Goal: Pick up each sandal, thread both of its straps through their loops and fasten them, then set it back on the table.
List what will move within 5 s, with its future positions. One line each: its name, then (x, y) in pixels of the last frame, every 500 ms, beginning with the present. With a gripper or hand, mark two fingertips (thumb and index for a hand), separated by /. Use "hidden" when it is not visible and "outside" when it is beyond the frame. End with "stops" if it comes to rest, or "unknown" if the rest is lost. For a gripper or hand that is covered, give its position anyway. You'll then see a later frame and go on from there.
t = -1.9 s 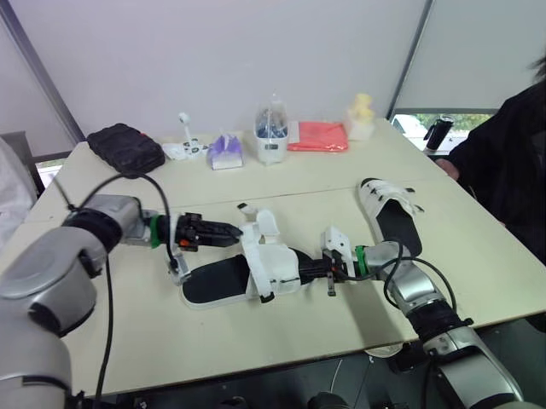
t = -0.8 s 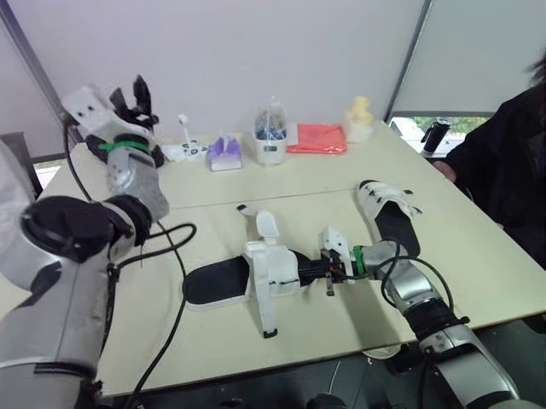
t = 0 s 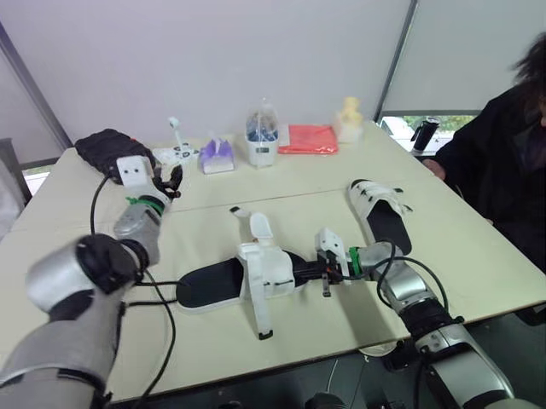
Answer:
left gripper: (159, 165)/(180, 165) (140, 170)/(161, 169) (181, 228)/(197, 236) (224, 283)/(236, 298) (261, 305)/(267, 313) (267, 269)/(270, 271) (263, 248)/(265, 250) (262, 251)/(264, 253) (261, 255)/(264, 256) (261, 270)/(264, 273) (247, 273)/(258, 291)

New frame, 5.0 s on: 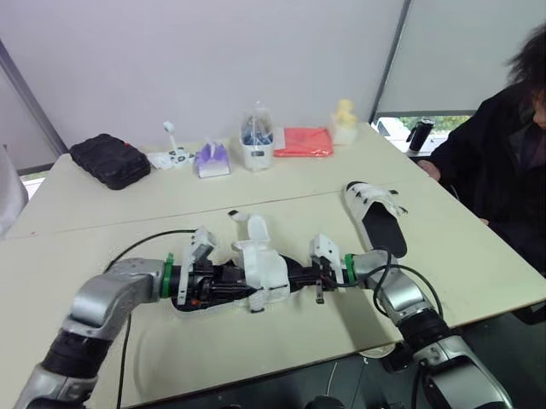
white sandal with black insole: (239, 279) (241, 279) (241, 279) (241, 279) (242, 270) (244, 262) stops
left gripper: (247, 273)/(258, 291) (246, 310)/(253, 330) (248, 301)/(257, 320) (264, 311)/(264, 316) (261, 271)/(262, 274) (260, 234)/(263, 236) (239, 184)/(243, 186) (210, 242)/(215, 248) (216, 258)/(220, 263) (229, 255)/(234, 257) (221, 231)/(225, 234)

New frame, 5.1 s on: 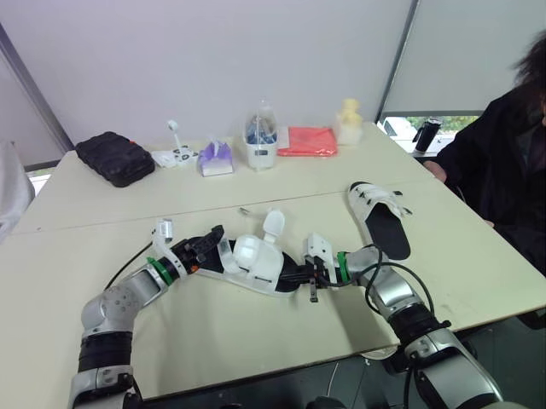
white sandal with black insole: (243, 262) (241, 262) (241, 262) (241, 263) (241, 264) (241, 265) (241, 267) (241, 269) (239, 270) stops
left gripper: (219, 227)/(224, 229) (233, 210)/(236, 212) (244, 206)/(247, 208) (256, 210)/(259, 213) (251, 218)/(262, 225) (240, 233)/(253, 245) (227, 253)/(238, 269) (215, 274)/(223, 293) (229, 247)/(239, 262) (264, 218)/(273, 225) (289, 218)/(291, 220)
right gripper: (268, 274)/(268, 278) (267, 275)/(267, 279) (266, 275)/(266, 279) (266, 276)/(266, 279) (266, 276)/(266, 279) (270, 276)/(270, 279) (277, 275)/(277, 278) (285, 274)/(285, 277) (279, 275)/(279, 279) (270, 277)/(270, 281) (268, 278)/(268, 281)

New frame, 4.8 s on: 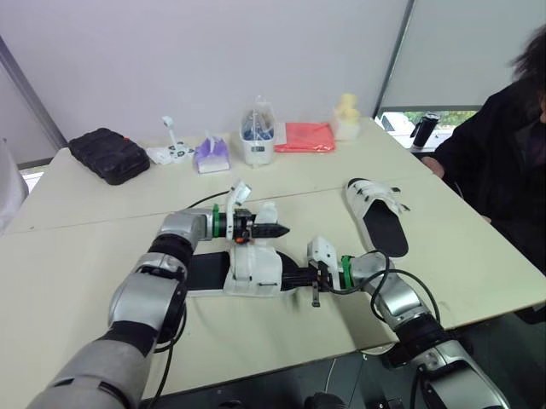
left gripper: (288, 228)/(290, 230) (290, 203)/(293, 205) (293, 177)/(296, 180) (283, 200)/(285, 200) (274, 222)/(274, 220) (271, 237)/(269, 233) (252, 220)/(257, 222) (194, 173)/(221, 186) (203, 189)/(220, 191) (235, 236)/(247, 249) (256, 253)/(265, 261)
human hand: (422, 158)/(438, 175) (419, 157)/(435, 174) (416, 156)/(432, 173) (418, 157)/(433, 174) (420, 159)/(435, 176) (420, 159)/(435, 176) (417, 160)/(432, 177) (413, 162)/(427, 178) (409, 162)/(425, 179) stops

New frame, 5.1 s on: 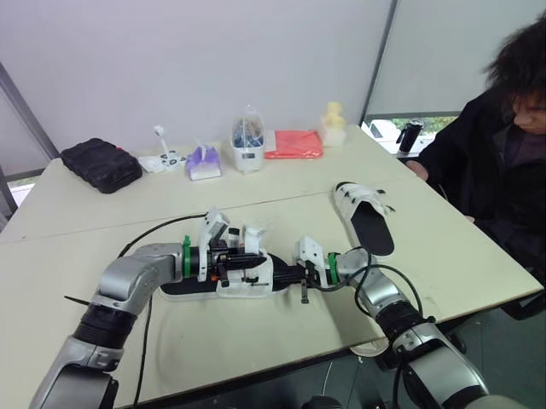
left gripper: (261, 255)/(267, 259) (273, 247)/(276, 249) (273, 258)/(276, 261) (271, 261)/(274, 263) (269, 263)/(272, 266) (269, 267)/(271, 270) (243, 272)/(249, 291) (244, 293)/(256, 315) (255, 294)/(269, 313) (269, 291)/(273, 297) (259, 318)/(261, 323)

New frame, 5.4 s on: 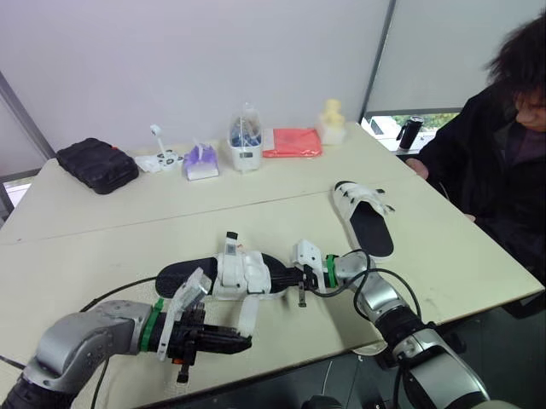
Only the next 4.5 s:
white sandal with black insole: (224, 276) (224, 276) (224, 276) (224, 276) (224, 276) (226, 274) (231, 272) (235, 270) stops
left gripper: (251, 339)/(252, 344) (265, 256)/(269, 258) (260, 233)/(265, 241) (259, 232)/(263, 239) (261, 227)/(264, 230) (250, 216)/(255, 218) (226, 214)/(234, 217) (209, 221)/(221, 225) (221, 262)/(240, 269) (265, 256)/(270, 259)
right gripper: (256, 278)/(256, 281) (256, 277)/(256, 280) (255, 277)/(255, 281) (255, 278)/(255, 281) (255, 278)/(255, 281) (259, 275)/(259, 278) (270, 268)/(270, 271) (288, 259)/(288, 262) (338, 241)/(338, 245) (339, 251)/(339, 254)
human hand: (406, 160)/(422, 177) (406, 160)/(422, 177) (406, 161)/(422, 178) (406, 161)/(421, 178) (406, 161)/(422, 178) (410, 161)/(426, 178) (419, 160)/(434, 178) (427, 159)/(442, 177) (432, 157)/(447, 176) (432, 157)/(448, 176)

